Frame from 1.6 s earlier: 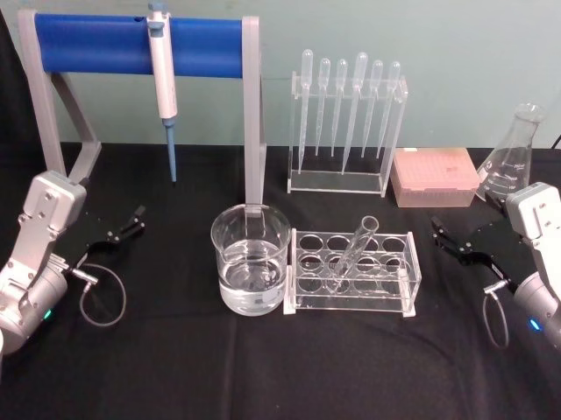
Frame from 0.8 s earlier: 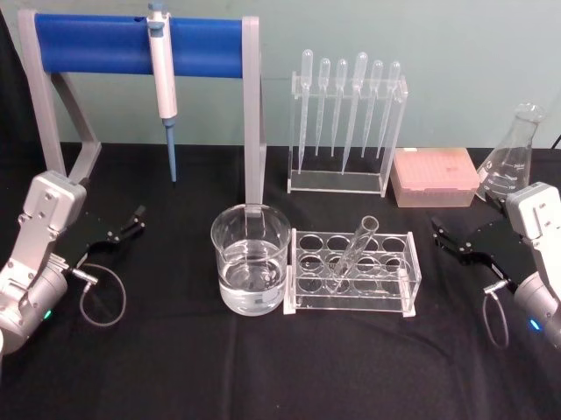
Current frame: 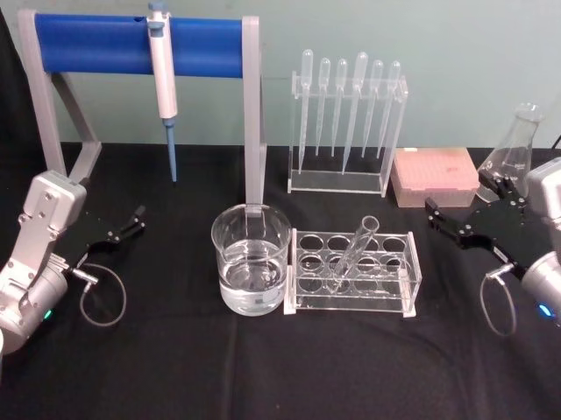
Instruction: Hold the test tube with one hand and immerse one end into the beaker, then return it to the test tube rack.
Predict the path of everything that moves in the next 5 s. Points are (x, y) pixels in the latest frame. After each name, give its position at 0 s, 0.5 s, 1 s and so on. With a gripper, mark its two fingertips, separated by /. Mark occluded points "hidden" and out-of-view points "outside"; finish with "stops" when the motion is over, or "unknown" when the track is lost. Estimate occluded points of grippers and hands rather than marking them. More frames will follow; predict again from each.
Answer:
glass test tube: (352, 255) (352, 255) (352, 255) (352, 255) (352, 255) (352, 255) (352, 255) (355, 242) (362, 216) (364, 196) (366, 180)
robot's right gripper: (430, 209)/(480, 181) (404, 237)/(446, 200) (368, 282)/(399, 237) (345, 266)/(376, 222) (340, 264)/(370, 221) (346, 254)/(363, 228) (353, 246)/(361, 235) (356, 238)/(363, 227) (362, 199)/(369, 187) (361, 179)/(367, 167) (363, 163)/(369, 150)

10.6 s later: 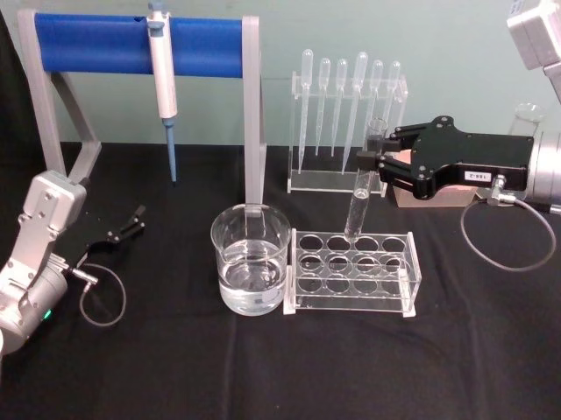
glass test tube: (366, 180) (366, 180) (349, 160) (302, 148) (272, 169) (264, 200) (260, 222) (258, 233) stops
robot's right gripper: (364, 163)/(370, 150) (364, 163)/(370, 150) (360, 146)/(366, 134) (297, 124)/(303, 111) (264, 148)/(270, 136) (260, 185)/(265, 172) (255, 207)/(261, 195) (253, 221)/(260, 209) stops

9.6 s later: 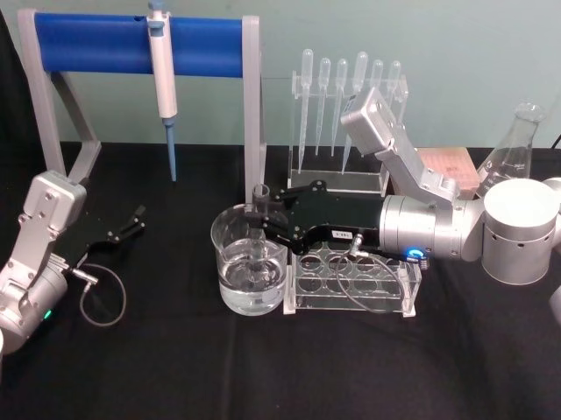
glass test tube: (258, 236) (258, 236) (258, 236) (258, 236) (258, 234) (258, 224) (264, 190) (289, 173) (340, 183) (366, 200) (365, 210)
robot's right gripper: (253, 222)/(259, 210) (253, 222)/(259, 210) (253, 222)/(259, 210) (253, 222)/(259, 210) (253, 222)/(259, 210) (254, 210)/(260, 198) (256, 177)/(263, 163) (281, 156)/(289, 141) (342, 170)/(350, 155) (370, 187)/(378, 174) (367, 196)/(375, 184)

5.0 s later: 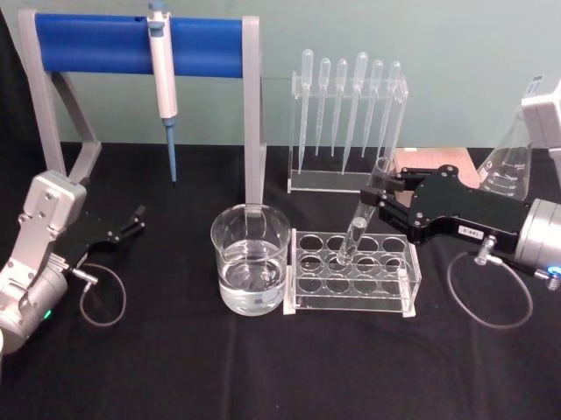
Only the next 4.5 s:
glass test tube: (365, 211) (358, 228) (353, 240) (352, 246) (352, 249) stops
robot's right gripper: (366, 197)/(374, 185) (359, 213)/(366, 201) (353, 227)/(361, 215) (353, 235)/(361, 224) (353, 235)/(361, 224) (345, 243)/(365, 213) (379, 171)/(423, 128) (488, 158)/(552, 144) (490, 200)/(551, 191) (482, 208)/(542, 198)

